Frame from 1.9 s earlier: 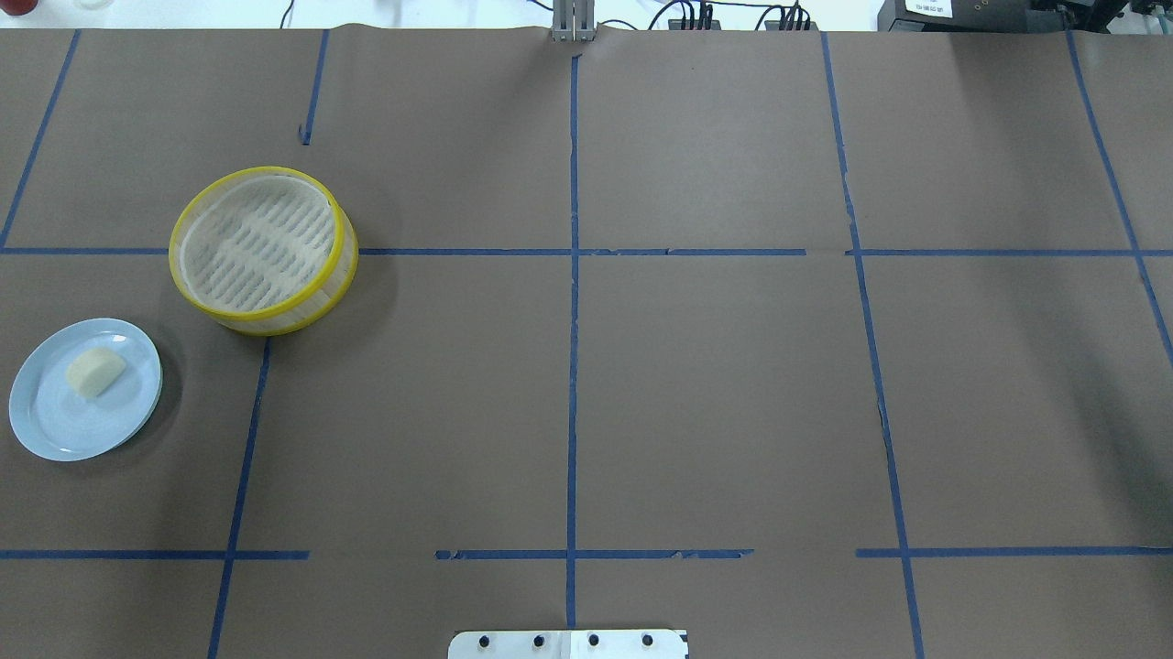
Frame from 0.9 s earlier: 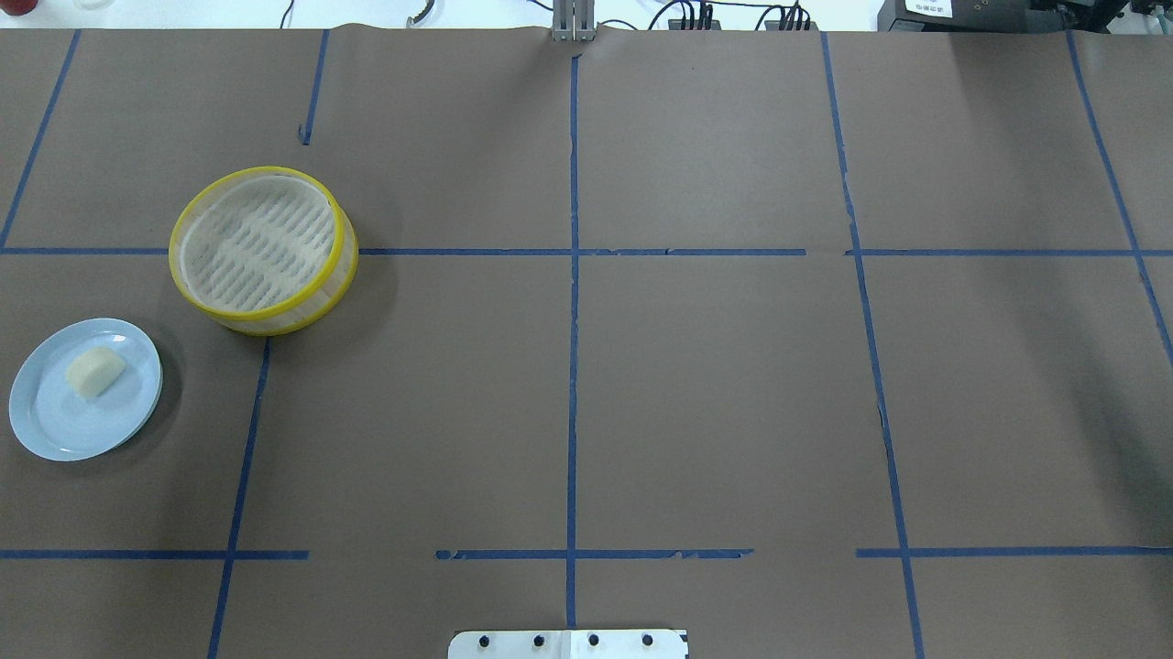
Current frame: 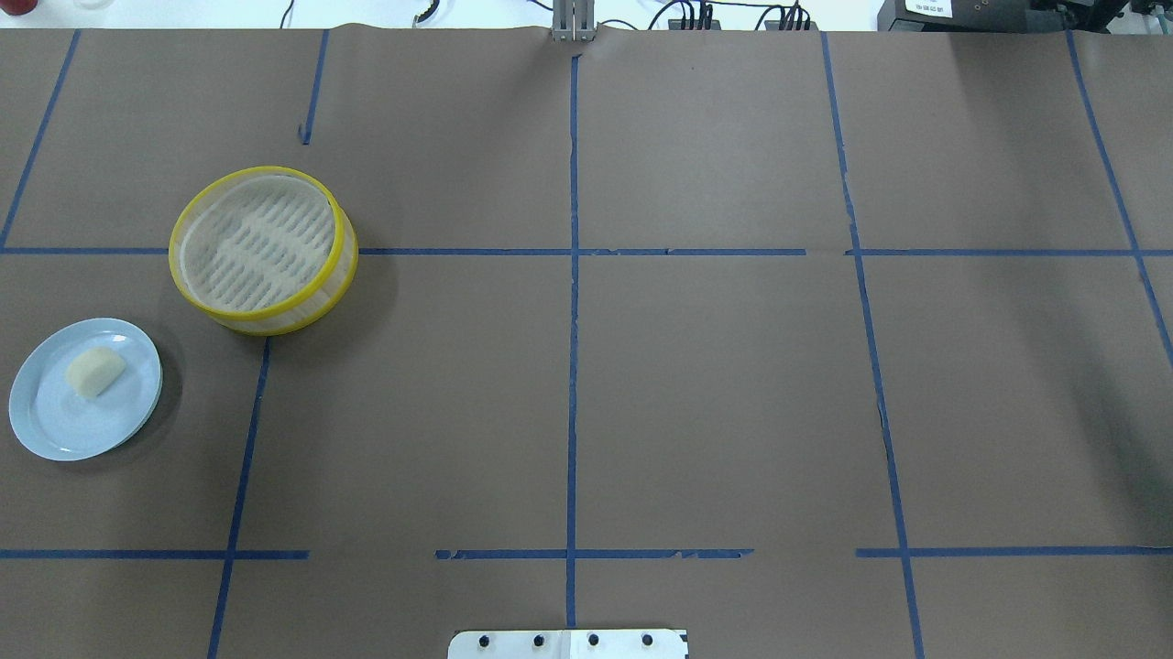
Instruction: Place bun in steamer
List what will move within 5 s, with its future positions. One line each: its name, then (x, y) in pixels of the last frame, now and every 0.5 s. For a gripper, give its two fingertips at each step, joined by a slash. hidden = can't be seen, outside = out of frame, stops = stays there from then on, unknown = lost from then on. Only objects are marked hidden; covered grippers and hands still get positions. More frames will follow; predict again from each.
white bun: (95, 372) (95, 372) (95, 372) (95, 372) (95, 372) (95, 372) (95, 372) (93, 373) (92, 359) (82, 282) (73, 205)
black robot gripper: outside (62, 317)/(4, 313) (84, 337)/(28, 332) (110, 360)/(57, 355) (115, 366)/(62, 360) (121, 371)/(67, 366) (122, 373)/(70, 368) (108, 371)/(81, 366) (107, 358)/(79, 353) (97, 280)/(66, 274) (87, 202)/(53, 195)

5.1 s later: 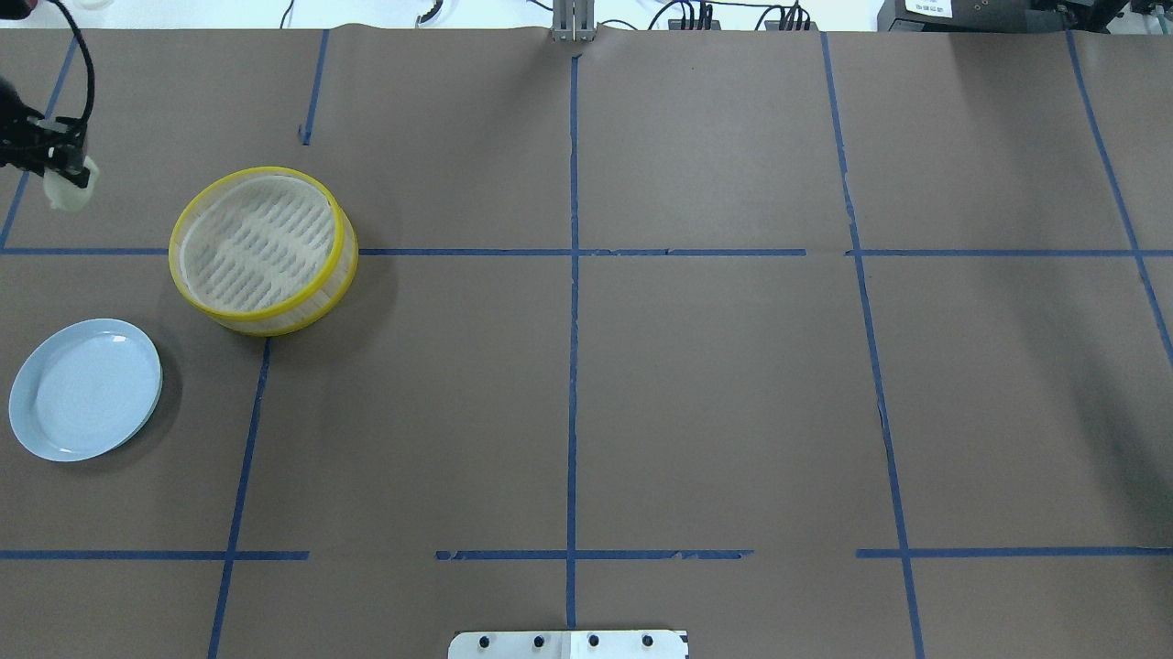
white bun: (70, 183) (200, 188) (256, 216) (271, 242) stops
black robot gripper: (84, 179)/(50, 172) (213, 184)/(182, 179) (269, 216)/(239, 209) (284, 242)/(255, 234) (285, 241)/(250, 235) (288, 235)/(232, 232) (235, 194)/(167, 195) (182, 154)/(102, 159) outside outside outside

